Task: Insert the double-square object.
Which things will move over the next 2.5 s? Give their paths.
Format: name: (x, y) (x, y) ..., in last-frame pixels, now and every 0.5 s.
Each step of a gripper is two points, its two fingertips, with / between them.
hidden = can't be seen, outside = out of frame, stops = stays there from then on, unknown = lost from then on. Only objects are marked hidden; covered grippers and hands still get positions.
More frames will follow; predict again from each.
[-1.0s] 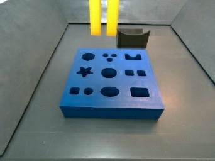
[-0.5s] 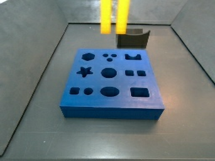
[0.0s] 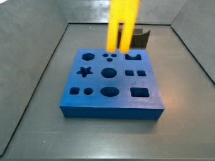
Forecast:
yellow double-square peg: (123, 16) (138, 23) (150, 31) (149, 43) (143, 44) (143, 55)
robot gripper: outside outside (138, 19)/(168, 19) (137, 33)/(167, 33) (130, 34)/(160, 35) (131, 47)/(158, 48)

